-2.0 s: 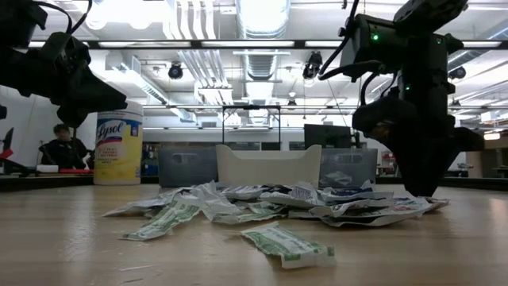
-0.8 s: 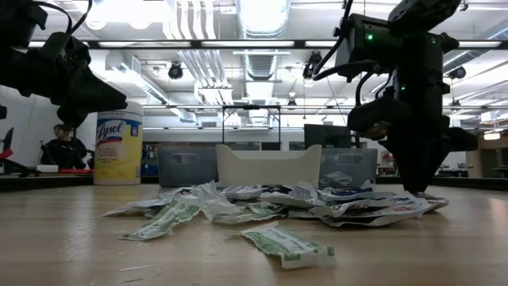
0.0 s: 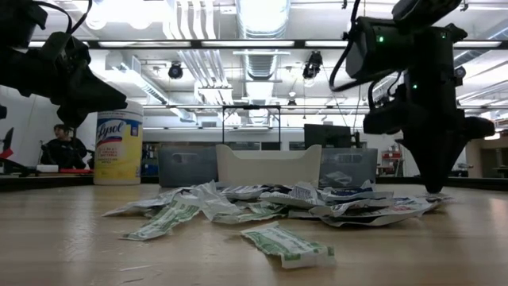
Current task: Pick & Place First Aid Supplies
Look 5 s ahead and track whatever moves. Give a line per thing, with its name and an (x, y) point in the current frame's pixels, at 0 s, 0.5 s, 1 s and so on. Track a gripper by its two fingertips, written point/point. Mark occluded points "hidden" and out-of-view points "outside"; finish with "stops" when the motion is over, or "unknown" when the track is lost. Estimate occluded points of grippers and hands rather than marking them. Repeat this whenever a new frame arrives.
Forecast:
small white wipe packet: (432, 197) (441, 199) (441, 199) (438, 196) (411, 162) (379, 120) (357, 105) (350, 130) (344, 154) (340, 172) (340, 176)
robot's right gripper: (434, 193)/(434, 193) (430, 190)/(430, 190) (425, 194)/(436, 194) (428, 209)/(438, 208) (431, 199)/(431, 199) (390, 134)/(390, 134) (349, 98)/(349, 98) (338, 130)/(338, 130) (338, 159)/(338, 159) (334, 161)/(339, 160) (336, 143)/(343, 142)

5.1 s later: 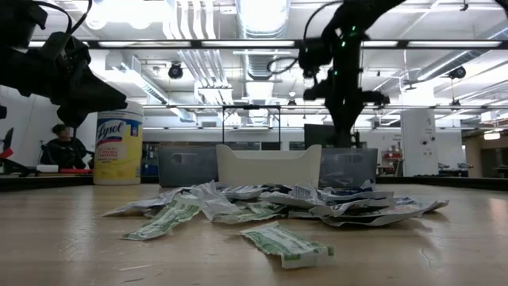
white and blue wipe packet: (421, 205) (421, 205) (421, 205) (421, 205) (421, 205) (421, 205) (421, 205) (423, 205) (427, 206) (402, 141) (380, 94)
robot's right gripper: (339, 135)/(345, 134) (347, 110)/(348, 110) (388, 105)/(390, 105) (426, 131)/(429, 131) (437, 165)/(445, 167) (429, 191)/(452, 195) (420, 202)/(443, 203) (429, 219)/(447, 220) (436, 214)/(436, 214) (438, 138)/(438, 138) (383, 81)/(383, 81)

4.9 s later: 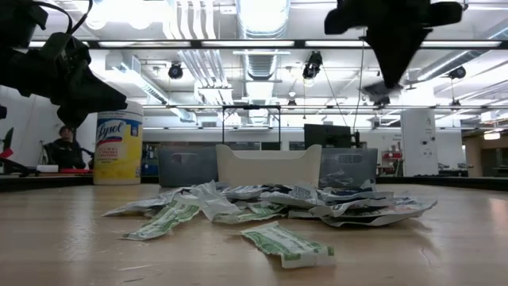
white and blue wipe packet: (383, 90) (370, 109) (357, 128) (344, 148) (344, 156) (343, 164) (343, 169) (342, 172) stops
robot's right gripper: (392, 87)/(392, 87) (361, 88)/(361, 88) (333, 120)/(333, 120) (346, 145)/(346, 145) (350, 154)/(350, 154) (346, 153)/(350, 154) (346, 135)/(348, 135) (368, 125)/(368, 125) (393, 121)/(393, 121) (418, 145)/(419, 145) (409, 172)/(420, 176)

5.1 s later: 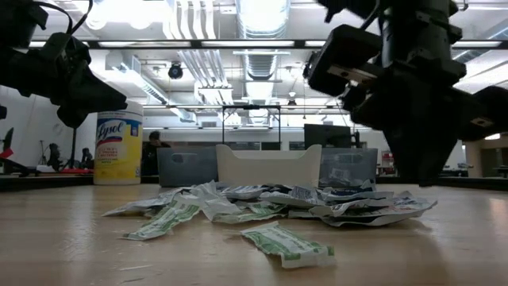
crinkled white printed packet: (402, 204) (402, 204) (402, 205) (405, 207) (412, 209) (421, 210) (427, 210) (427, 210) (427, 210) (428, 210) (431, 210)
robot's right gripper: (407, 181)/(419, 185) (412, 180)/(428, 183) (404, 187)/(424, 191) (401, 209)/(421, 213) (418, 215)/(425, 216) (427, 214)/(428, 214) (430, 198)/(430, 198) (425, 189)/(425, 189) (422, 189)/(440, 191) (419, 210)/(445, 215) (429, 218)/(451, 222)

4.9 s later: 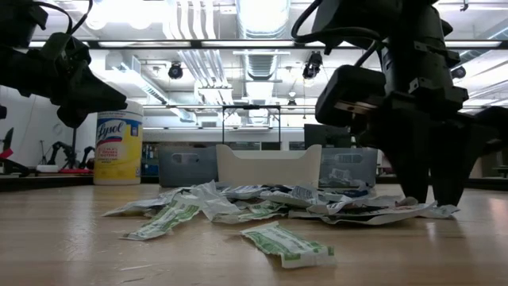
crinkled white printed packet: (429, 210) (440, 210) (447, 208) (436, 186) (421, 173) (421, 199) (421, 199) (421, 199) (421, 198) (421, 195) (424, 178)
robot's right gripper: (426, 217)/(451, 221) (442, 221)/(447, 222) (443, 218)/(443, 218) (437, 188)/(437, 188) (407, 128)/(407, 128) (401, 122)/(402, 122) (416, 142)/(422, 138) (427, 177)/(425, 173) (426, 204)/(425, 201) (426, 207)/(427, 205) (424, 178)/(424, 178)

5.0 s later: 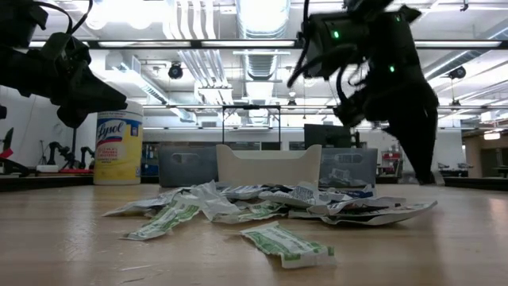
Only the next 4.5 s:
crinkled white printed packet: (424, 178) (356, 98) (352, 119) (348, 141) (345, 159) (345, 166) (345, 173) stops
robot's right gripper: (424, 178)/(424, 178) (359, 98)/(359, 98) (336, 111)/(336, 111) (338, 137)/(338, 137) (342, 157)/(342, 157) (338, 157)/(345, 157) (337, 133)/(353, 135) (339, 118)/(353, 121) (335, 122)/(354, 127) (326, 148)/(348, 151)

